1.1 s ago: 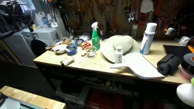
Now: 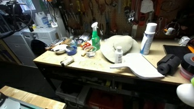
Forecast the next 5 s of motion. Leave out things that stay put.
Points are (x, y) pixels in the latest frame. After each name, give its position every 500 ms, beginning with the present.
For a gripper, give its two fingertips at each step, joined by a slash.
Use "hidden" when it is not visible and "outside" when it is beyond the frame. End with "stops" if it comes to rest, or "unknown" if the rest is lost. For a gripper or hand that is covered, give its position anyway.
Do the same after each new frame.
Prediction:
small round metal tin: (70, 49) (70, 49) (70, 49) (70, 49) (70, 49) (70, 49) (70, 49) (70, 49) (63, 43) (46, 44) (39, 46)
gripper: (33, 31)/(20, 31) (48, 25)/(38, 26) (64, 39)/(54, 39) (69, 44)/(61, 45) (70, 44)/(62, 44) (70, 48)/(64, 48) (67, 49)/(66, 49) (67, 48)/(67, 48) (62, 43)/(61, 43) (41, 44)/(41, 44) (35, 46)/(34, 46)

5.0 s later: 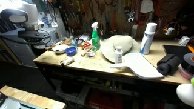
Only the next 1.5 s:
small round metal tin: (39, 46) (40, 51) (41, 52) (42, 54)
gripper: (35, 46)/(34, 46) (33, 49)/(33, 50) (37, 53)/(36, 53) (40, 54)/(37, 55)

